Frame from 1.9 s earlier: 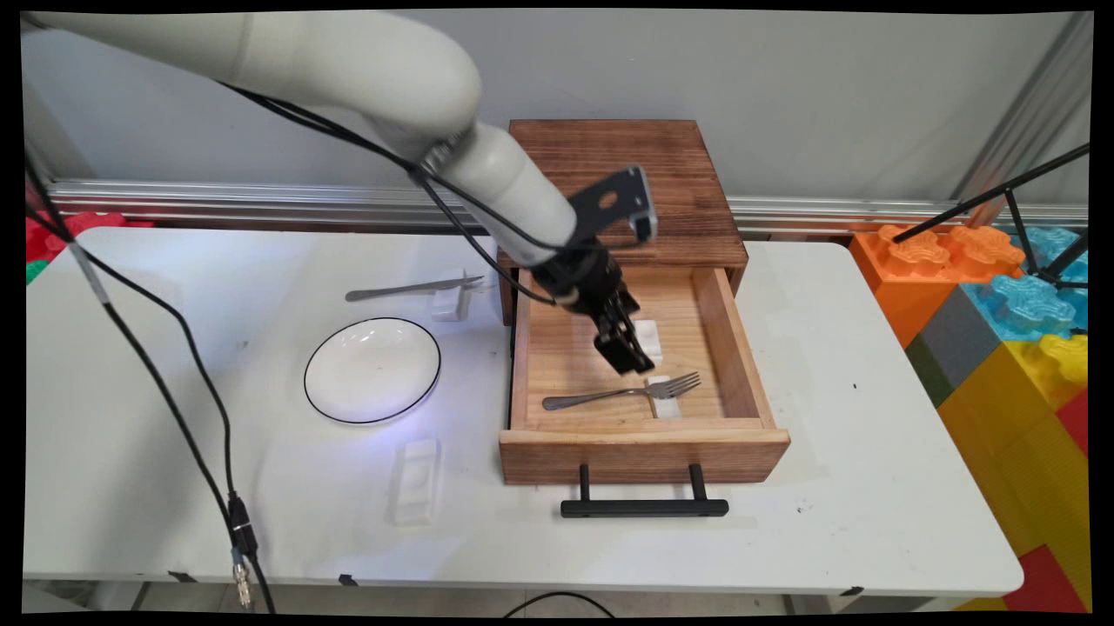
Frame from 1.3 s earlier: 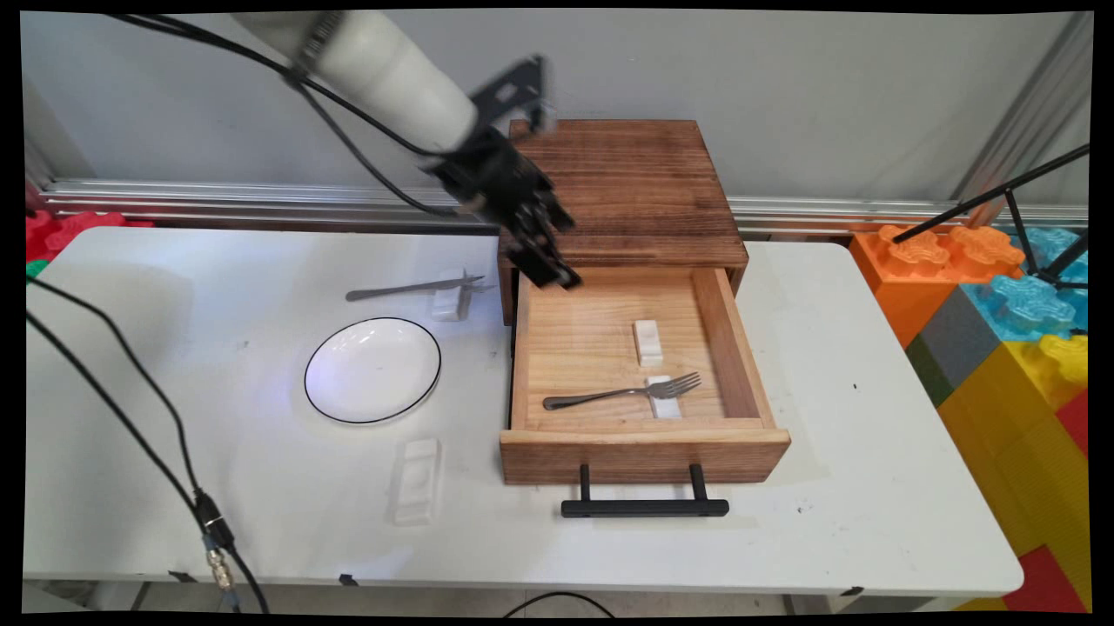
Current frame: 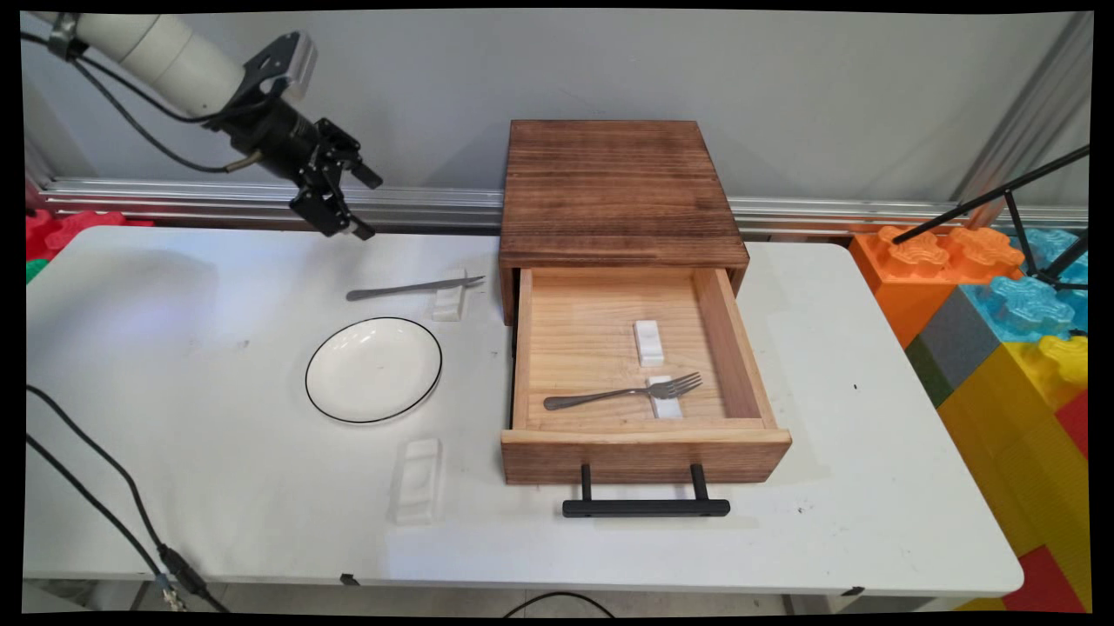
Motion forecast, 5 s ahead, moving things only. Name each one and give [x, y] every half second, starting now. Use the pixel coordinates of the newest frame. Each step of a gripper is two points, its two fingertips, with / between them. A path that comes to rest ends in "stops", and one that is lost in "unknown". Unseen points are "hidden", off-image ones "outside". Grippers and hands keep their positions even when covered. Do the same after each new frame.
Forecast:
black robot gripper: [367, 235]/[378, 183] [359, 260]/[370, 210] [368, 268]/[378, 220] [386, 264]/[394, 218] [393, 264]/[399, 218] [392, 273]/[399, 229] [392, 286]/[400, 243] [397, 295]/[407, 251] [401, 301]/[411, 257] [403, 299]/[411, 266] [405, 293]/[408, 277]

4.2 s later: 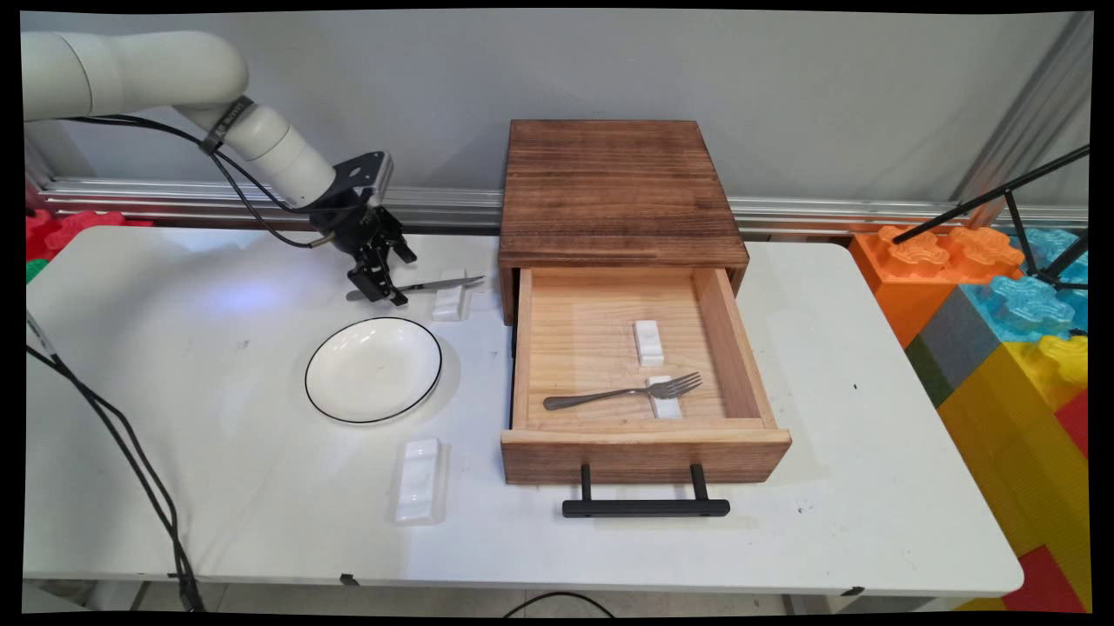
silver table knife: [414, 287] [413, 286] [413, 285] [406, 279] [366, 257] [329, 240] [321, 228] [391, 230] [461, 231] [539, 244] [587, 259]
black robot gripper: [402, 303]/[413, 259] [404, 296]/[410, 270] [406, 290]/[407, 282] [399, 282]/[401, 275] [357, 262]/[361, 253] [321, 245]/[326, 236] [314, 234]/[319, 225] [382, 237]/[386, 227] [451, 240]/[453, 230] [529, 253]/[531, 243] [578, 268]/[580, 257]

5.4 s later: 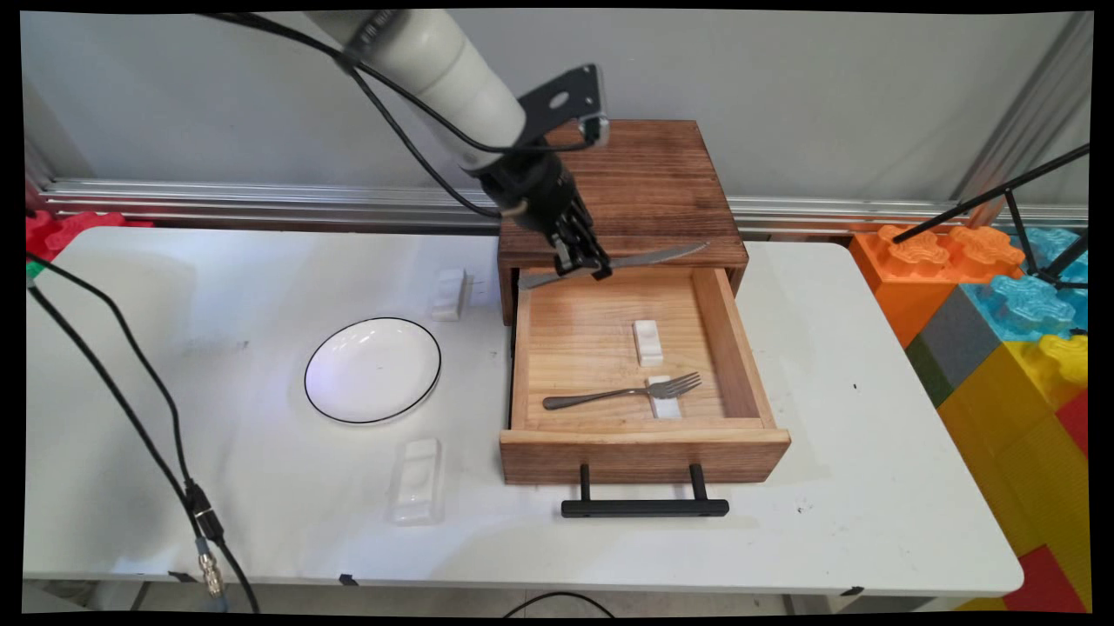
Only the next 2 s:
silver table knife: [614, 264] [629, 285] [632, 303] [633, 313] [633, 324]
black robot gripper: [604, 273]/[604, 263] [620, 293]/[620, 283] [625, 309]/[625, 299] [625, 320]/[625, 310] [625, 331]/[625, 321]

